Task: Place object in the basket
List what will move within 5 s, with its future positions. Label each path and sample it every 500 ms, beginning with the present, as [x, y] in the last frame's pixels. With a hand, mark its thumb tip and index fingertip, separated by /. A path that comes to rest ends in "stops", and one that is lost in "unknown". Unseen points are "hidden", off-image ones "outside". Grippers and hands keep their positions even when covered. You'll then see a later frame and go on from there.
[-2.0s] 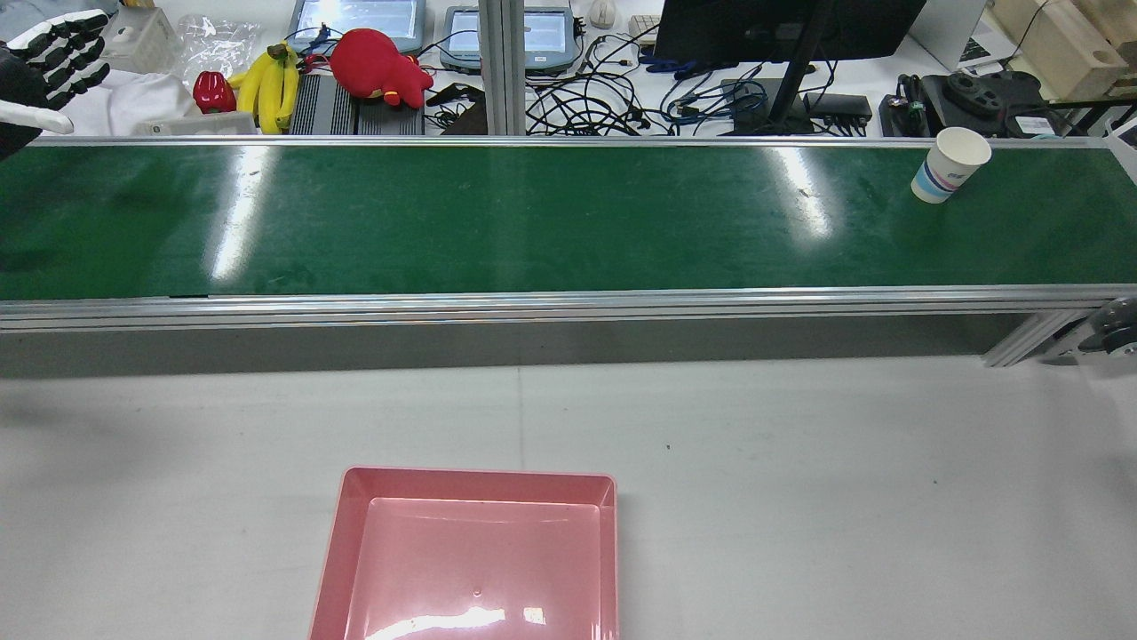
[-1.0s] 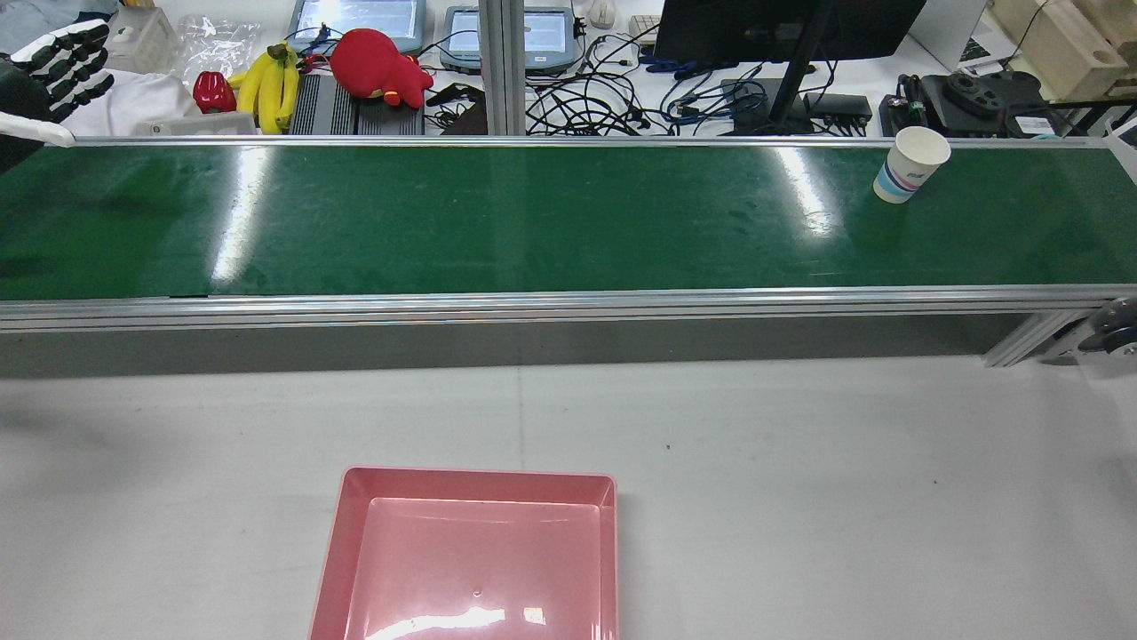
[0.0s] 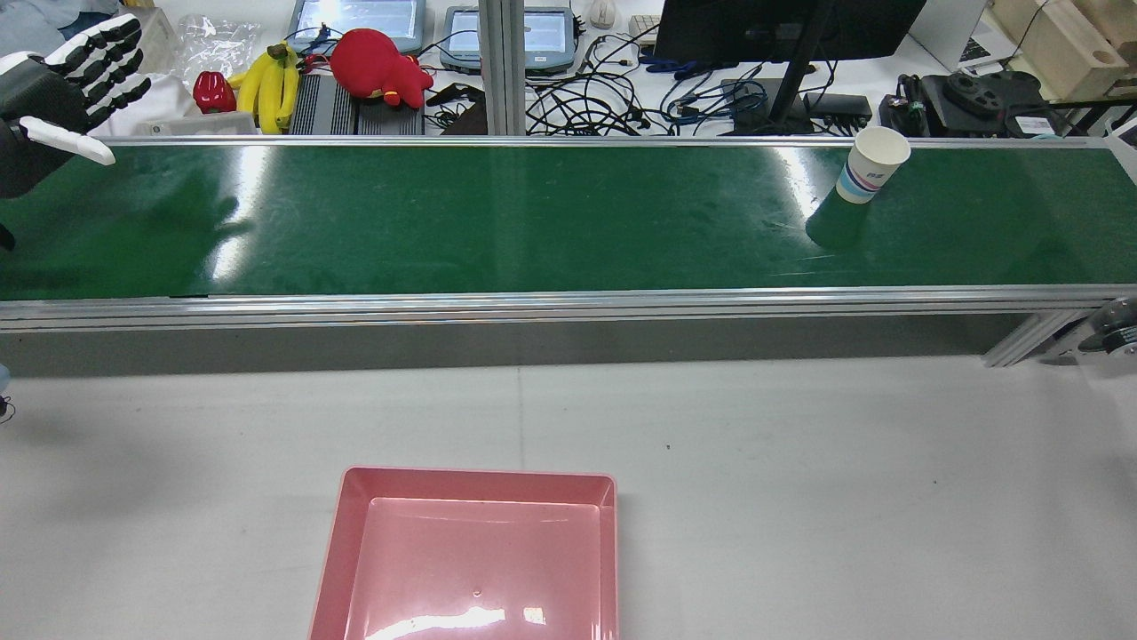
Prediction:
white paper cup: [872, 164] [854, 164] [834, 164] [814, 164] [793, 164] [773, 164] [751, 164] [730, 164] [708, 164] [689, 164] [667, 164]

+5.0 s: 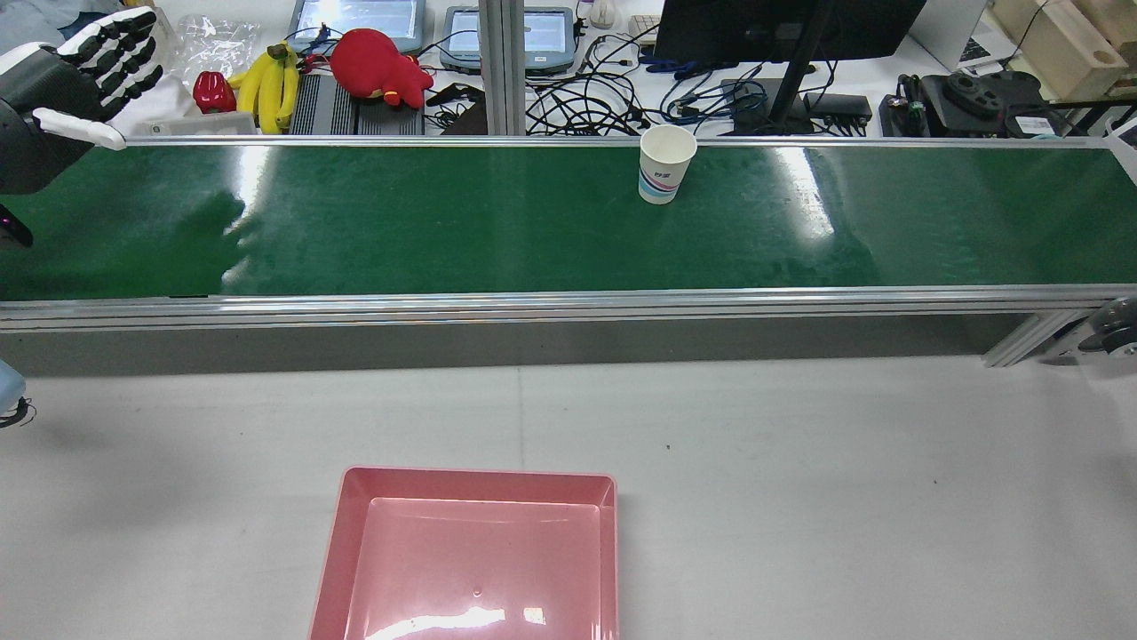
white paper cup: [666, 164] [644, 164] [624, 164] [601, 164] [580, 164] [557, 164] [535, 164] [513, 164] [491, 164] [469, 164] [445, 163]

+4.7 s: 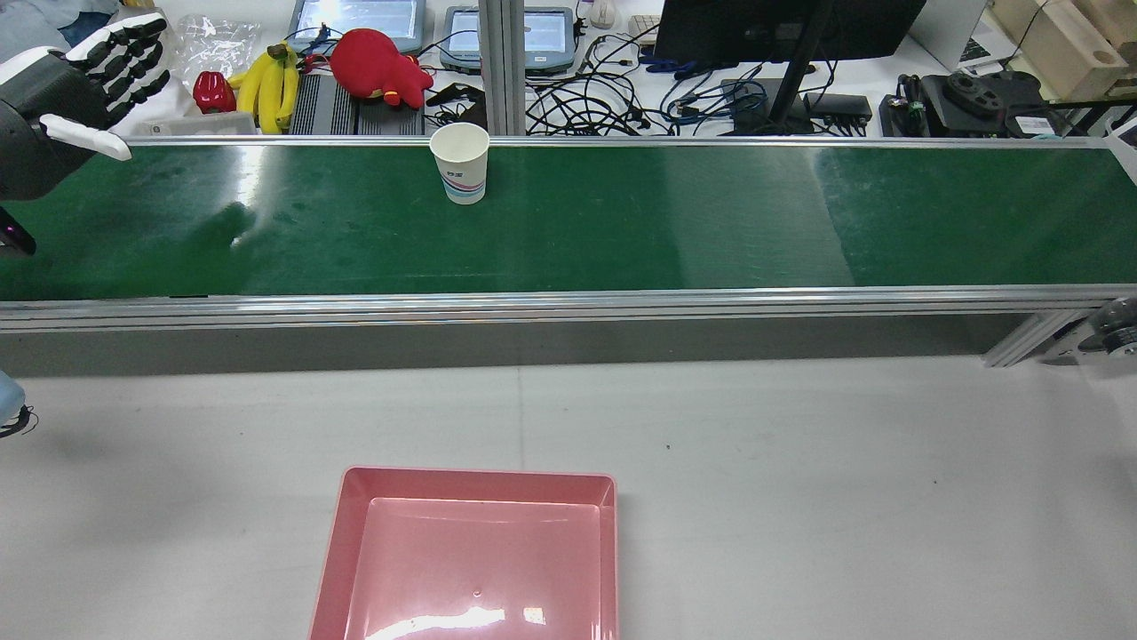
white paper cup: [462, 164] [438, 162] [415, 162] [393, 162] [371, 162] [349, 162] [326, 162] [304, 162] [280, 162] [257, 162] [234, 162]
five-fingered robot hand: [130, 156]/[165, 21] [140, 162]/[171, 33] [151, 167]/[179, 43] [162, 171]/[188, 51] [170, 174]/[193, 55] [179, 177]/[198, 58] [189, 184]/[205, 66] [196, 189]/[211, 71] [200, 193]/[217, 73] stops

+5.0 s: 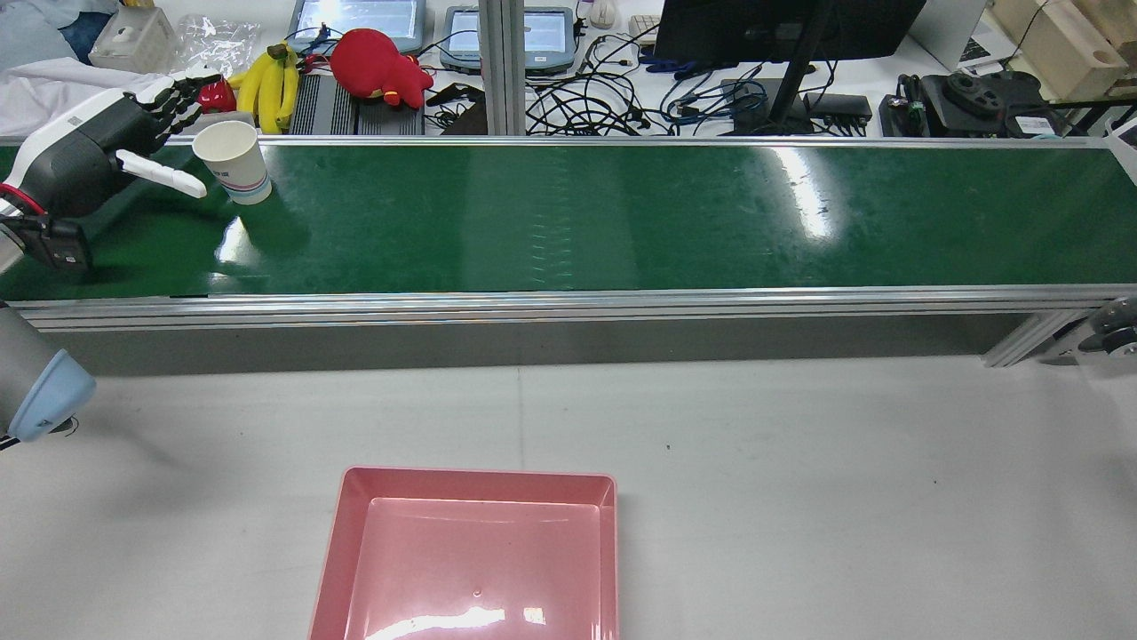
white paper cup: [233, 162] [212, 162] [192, 162] [183, 157] [187, 146] [190, 135] [236, 185] [328, 301] [389, 389] [412, 441] [435, 493]
five-fingered robot hand: [204, 192]/[222, 76] [204, 194]/[218, 79] [203, 196]/[214, 82] [207, 190]/[217, 85] [217, 174]/[228, 89] [227, 158]/[239, 92] [275, 214]/[292, 150] [364, 352]/[391, 270] [422, 457]/[459, 346] [442, 522]/[492, 373] [463, 588]/[525, 399]

